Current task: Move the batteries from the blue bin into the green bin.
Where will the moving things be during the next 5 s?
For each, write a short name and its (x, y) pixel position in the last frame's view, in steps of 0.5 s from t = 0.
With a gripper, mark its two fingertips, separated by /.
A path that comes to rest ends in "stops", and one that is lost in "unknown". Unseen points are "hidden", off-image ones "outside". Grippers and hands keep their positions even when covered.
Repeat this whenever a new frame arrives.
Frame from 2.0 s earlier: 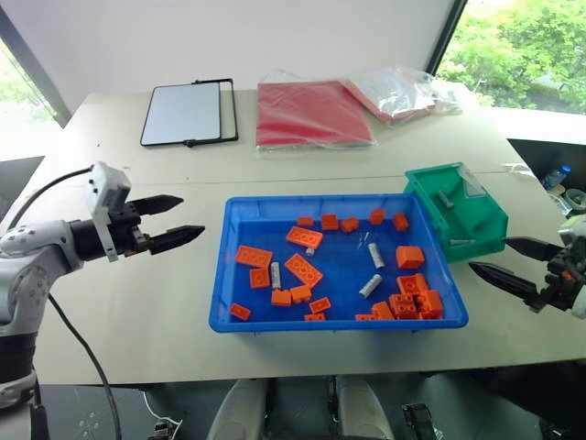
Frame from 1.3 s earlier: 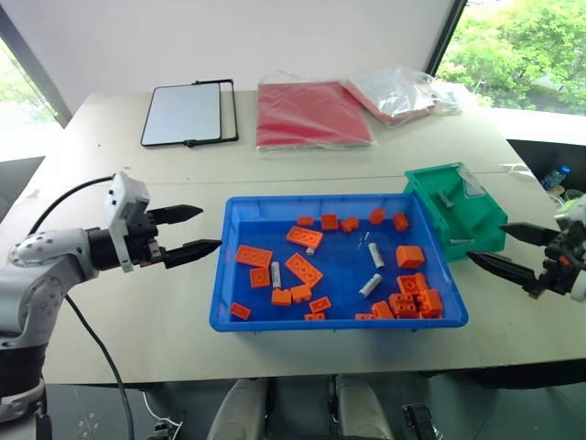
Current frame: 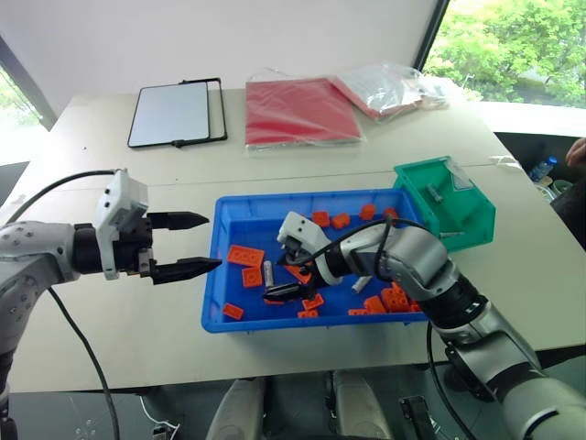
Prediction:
white battery: (268, 274) (269, 273) (270, 271) (256, 242) (256, 242) (256, 242) (264, 236) (318, 210) (434, 205) hidden hidden
long orange brick: (245, 256) (246, 255) (246, 255) (244, 229) stops
long orange brick: (296, 268) hidden hidden hidden (298, 252) stops
small orange brick: (274, 296) (279, 295) (285, 293) (303, 290) stops
small orange brick: (293, 291) (298, 291) (304, 290) (324, 286) stops
left gripper: (210, 220)/(223, 262) (213, 213)/(227, 254) (217, 207)/(231, 247) (215, 200)/(230, 239) (198, 223)/(209, 262) (199, 213)/(212, 253) (201, 210)/(214, 250) (213, 211)/(224, 252) (237, 207)/(246, 249) stops
right gripper: (277, 262)/(262, 295) (273, 262)/(263, 289) (271, 262)/(267, 283) (277, 258)/(273, 277) (255, 238)/(254, 253) (252, 234)/(246, 257) (256, 226)/(250, 246) (321, 194)/(307, 216) (447, 165)/(416, 194) (405, 154)/(370, 177) (333, 217)/(308, 245)

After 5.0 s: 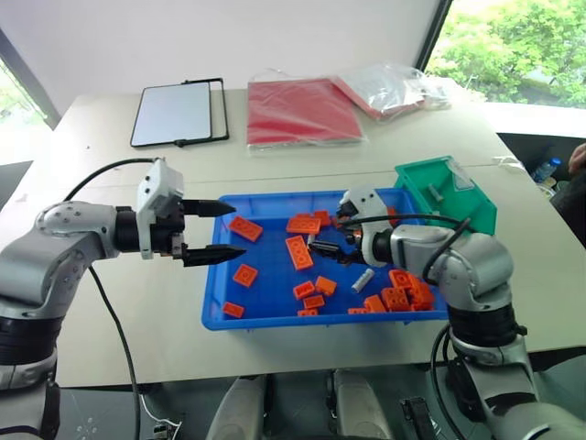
white battery: (310, 240) hidden hidden hidden (312, 243) (313, 243) (358, 218) (415, 188) (440, 200) (439, 212) (437, 215)
white battery: (362, 280) (362, 280) (362, 280) hidden (362, 280) (362, 280) (362, 280) (362, 280) (362, 280) (362, 280) (377, 262)
long orange brick: (302, 225) (288, 226) (270, 227) (246, 245) (244, 254) stops
long orange brick: (298, 252) (299, 250) (300, 248) hidden (301, 247) (302, 247) (295, 251) (289, 255) stops
left gripper: (236, 209)/(246, 251) (236, 208)/(247, 250) (235, 207)/(246, 249) (236, 205)/(247, 247) (238, 204)/(249, 246) (241, 196)/(251, 238) (241, 195)/(252, 237) (243, 195)/(253, 236) (250, 192)/(260, 233) (252, 192)/(262, 233) (254, 189)/(265, 230)
right gripper: (333, 217)/(308, 245) (314, 218)/(292, 240) (293, 221)/(276, 238) (265, 235)/(249, 250) (340, 223)/(317, 242) (336, 244)/(316, 255) (372, 221)/(356, 233) (421, 188)/(411, 198) (442, 190)/(429, 204) (390, 239)/(385, 269) (390, 239)/(388, 268)

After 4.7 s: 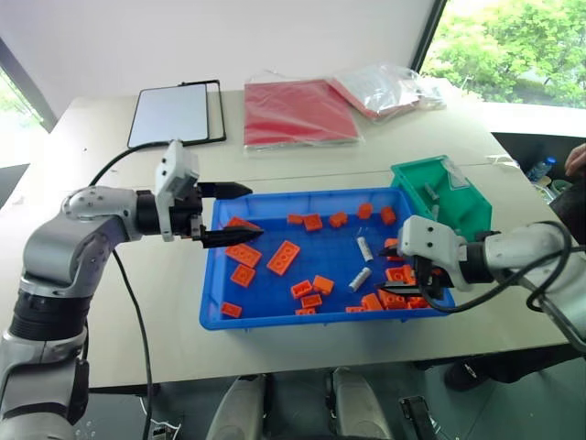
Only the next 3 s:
white battery: (362, 280) (388, 250) (413, 219) (428, 197) hidden hidden hidden
white battery: (366, 249) (366, 249) (366, 249) (366, 249) (391, 230) (416, 211) (428, 196)
left gripper: (254, 191)/(264, 232) (255, 188)/(266, 229) (256, 185)/(268, 226) (260, 183)/(272, 224) stops
right gripper: (378, 253)/(376, 286) (398, 230)/(396, 256) (419, 207)/(416, 225) (427, 185)/(415, 190) (430, 185)/(420, 191) (433, 186)/(425, 193) (429, 184)/(420, 194)

